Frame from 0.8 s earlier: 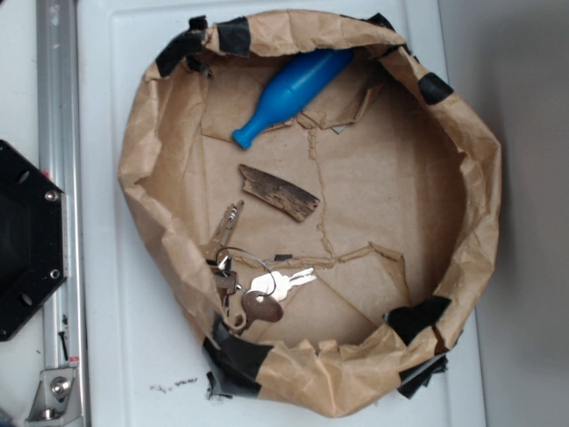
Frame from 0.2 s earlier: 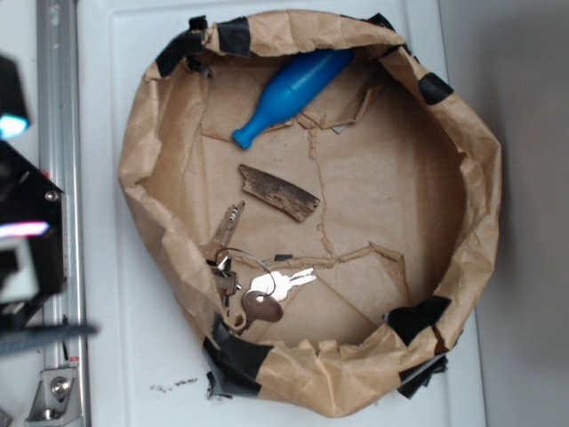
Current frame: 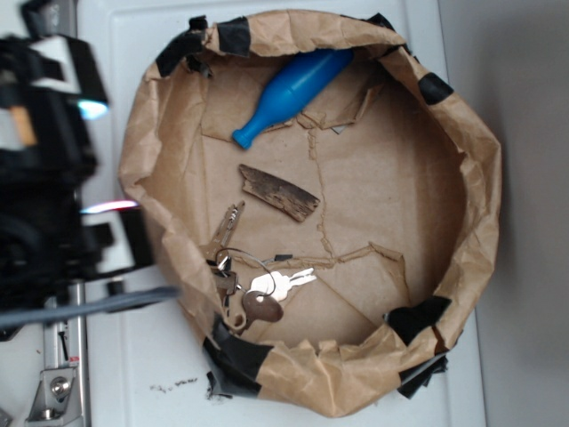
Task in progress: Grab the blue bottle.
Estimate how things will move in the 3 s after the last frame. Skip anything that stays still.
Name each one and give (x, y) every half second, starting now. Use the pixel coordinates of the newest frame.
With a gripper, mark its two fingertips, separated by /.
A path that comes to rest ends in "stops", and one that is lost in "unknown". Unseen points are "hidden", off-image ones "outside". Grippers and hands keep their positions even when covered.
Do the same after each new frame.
blue bottle: (299, 87) (299, 87) (299, 87) (305, 86) (327, 95) (349, 115) (393, 199)
black gripper: (100, 109)/(128, 206) (255, 116)/(287, 194) (276, 114)/(305, 176) (276, 93)/(304, 151) (300, 93)/(320, 130) (317, 107)/(333, 152) (341, 183)/(349, 238)

